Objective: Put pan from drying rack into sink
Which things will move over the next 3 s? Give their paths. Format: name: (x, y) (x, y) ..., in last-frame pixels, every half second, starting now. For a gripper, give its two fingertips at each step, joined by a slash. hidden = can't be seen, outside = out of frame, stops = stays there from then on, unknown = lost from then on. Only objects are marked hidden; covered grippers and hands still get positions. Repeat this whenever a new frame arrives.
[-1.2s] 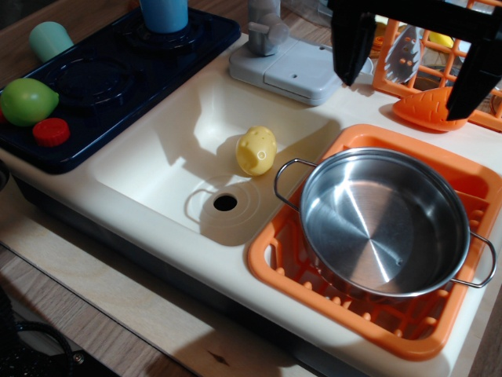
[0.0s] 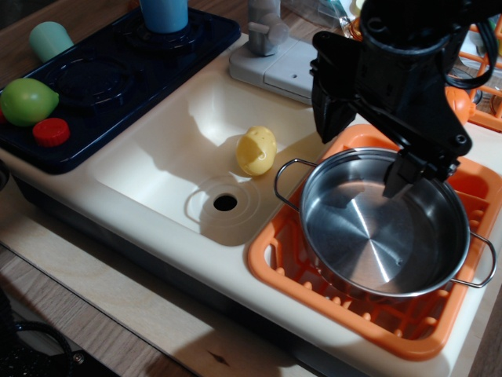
steel pan: (384, 225) (384, 225) (387, 221) (396, 199) (335, 189) (255, 185) (206, 183)
yellow toy potato: (256, 151) (256, 151) (256, 151) (256, 151) (262, 151) (269, 151) (274, 151)
orange drying rack: (378, 240) (378, 240) (380, 236) (384, 231) stops
black robot gripper: (325, 142)/(388, 196) (309, 155)/(365, 201) (313, 173)/(341, 194) (323, 154)/(337, 167) (279, 120)/(295, 137) (220, 88)/(239, 111) (185, 69)/(206, 95)

